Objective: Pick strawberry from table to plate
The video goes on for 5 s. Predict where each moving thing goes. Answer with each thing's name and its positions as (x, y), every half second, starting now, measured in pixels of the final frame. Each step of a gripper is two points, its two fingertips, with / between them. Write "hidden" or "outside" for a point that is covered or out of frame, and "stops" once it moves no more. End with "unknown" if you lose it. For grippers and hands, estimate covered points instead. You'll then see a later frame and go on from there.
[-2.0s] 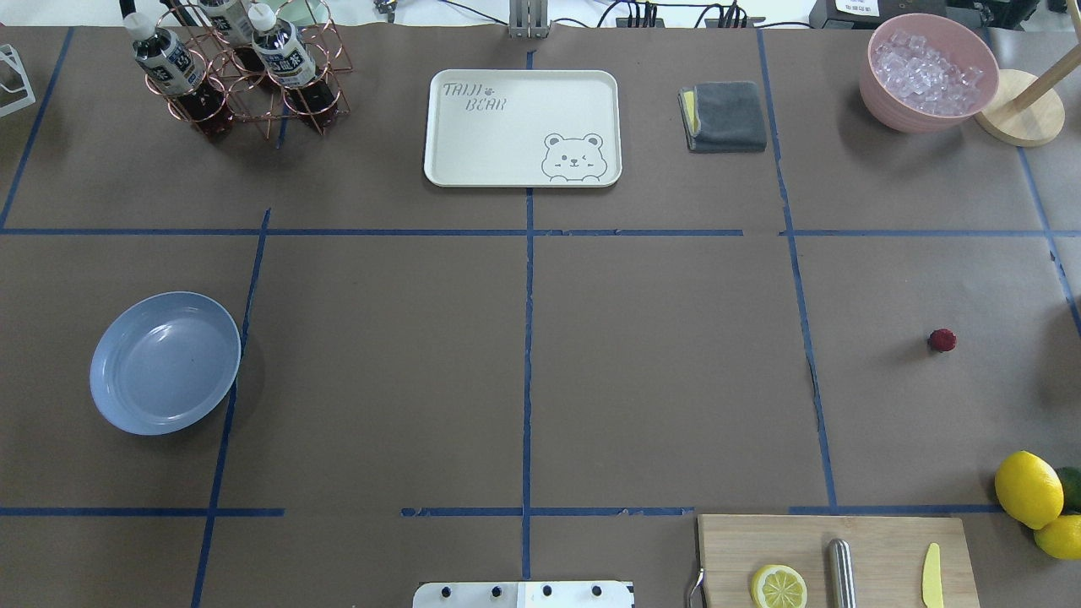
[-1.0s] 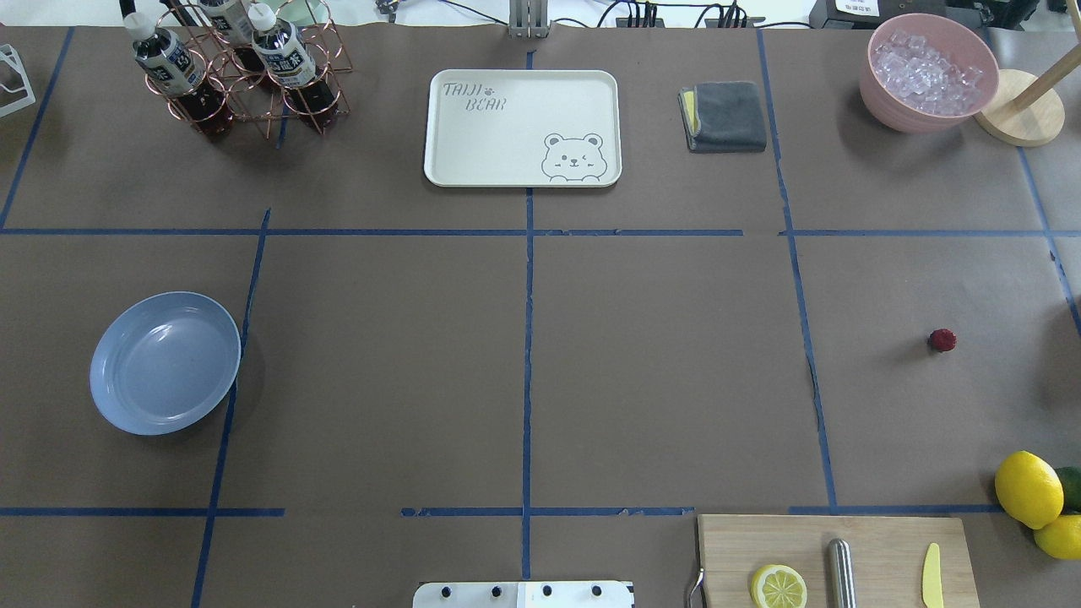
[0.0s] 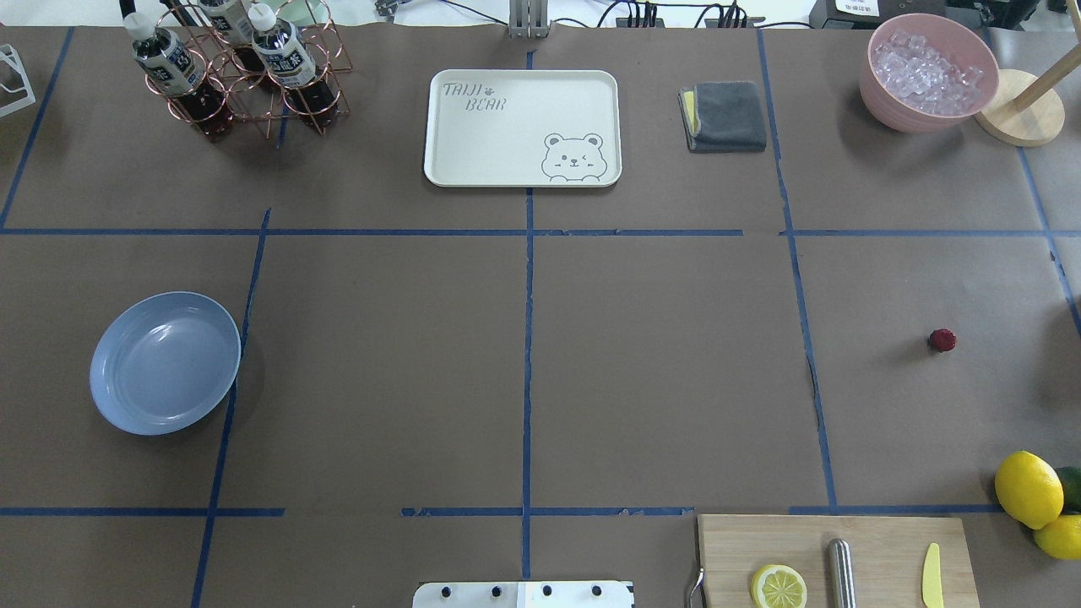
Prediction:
blue plate: (166, 363) (166, 363) (166, 363) (166, 363) (195, 353) (309, 317) (407, 326) (532, 358) stops
robot's left gripper: outside (23, 318)/(75, 326) (66, 346)/(115, 354) (92, 357)/(126, 363) (127, 352)/(130, 352) (246, 319)/(249, 319) (424, 356)/(427, 355) (462, 368)/(465, 367) (460, 369)/(464, 368) (452, 370)/(472, 367) (445, 366)/(482, 359)
robot's right gripper: outside outside outside outside outside outside outside outside outside outside (1032, 291)/outside

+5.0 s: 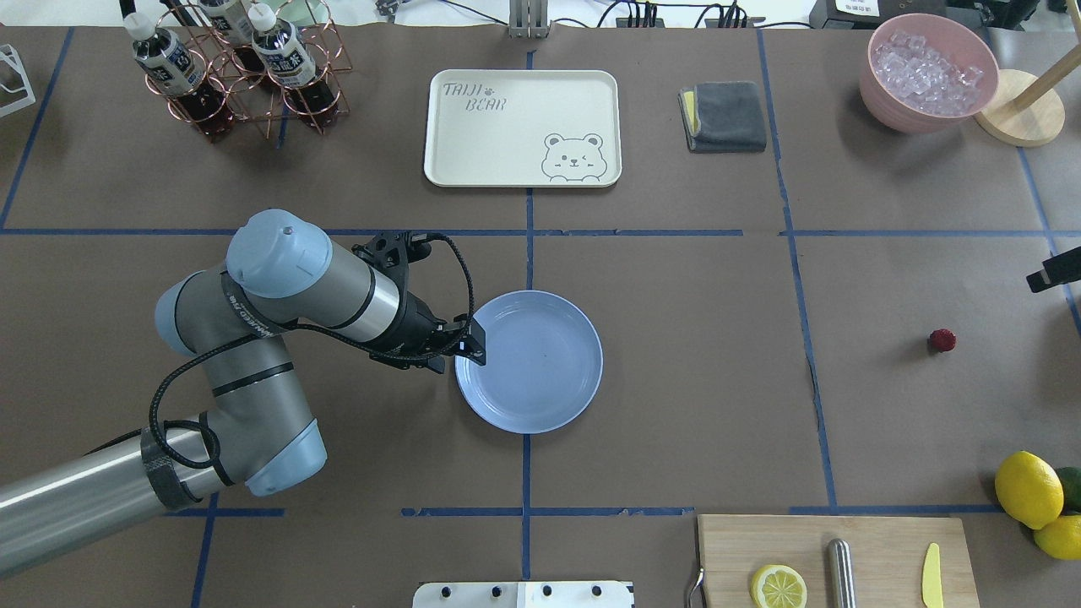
red strawberry: (941, 341) (941, 341) (941, 341) (941, 341) hidden hidden (687, 333) hidden hidden hidden hidden
robot's left gripper: (445, 366)/(482, 358) (431, 356)/(469, 349) (382, 318)/(420, 309) (360, 312)/(400, 304) (358, 312)/(399, 303) (311, 300)/(351, 295) (133, 285)/(175, 291) (101, 284)/(146, 292) stops
robot's right gripper: (1024, 293)/(1079, 284) (953, 332)/(1012, 323) (929, 354)/(985, 345) (909, 350)/(960, 343) (915, 347)/(936, 344) (867, 325)/(887, 324) (697, 332)/(718, 336) (529, 365)/(551, 370) (504, 360)/(525, 366) (514, 362)/(535, 367) (518, 363)/(539, 368)

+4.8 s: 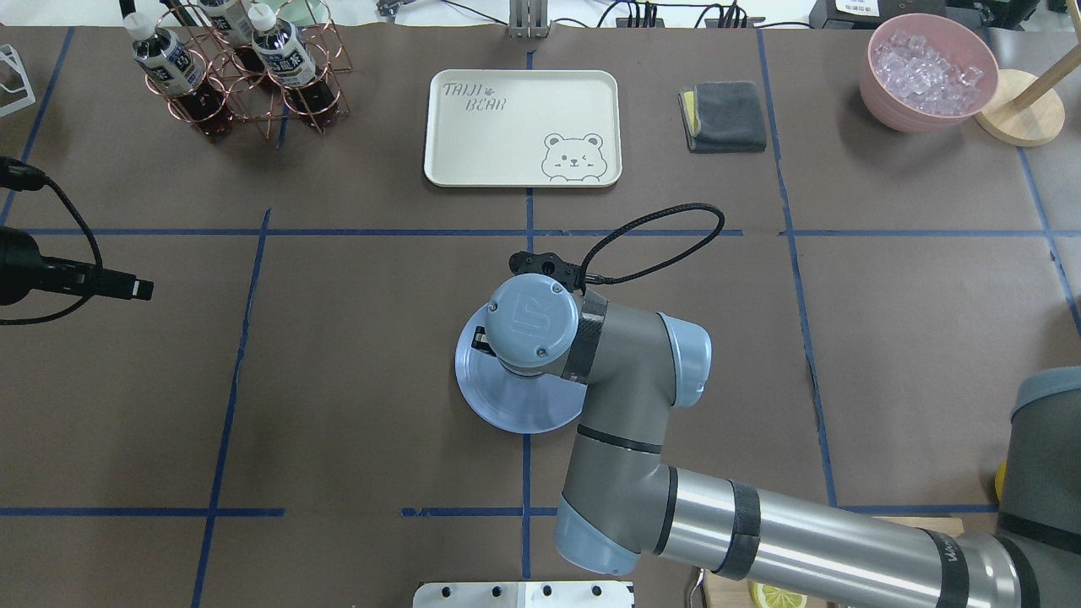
robot's left gripper: (102, 282)/(149, 290) (102, 282)/(149, 290) (103, 281)/(150, 290) (98, 283)/(145, 293) (16, 292)/(61, 311) outside outside outside outside outside outside
robot's right gripper: (517, 363)/(538, 368) (520, 364)/(540, 369) (503, 359)/(555, 372) (539, 343)/(603, 357) (753, 297)/(822, 299) (1013, 262)/(1079, 248) outside outside stops

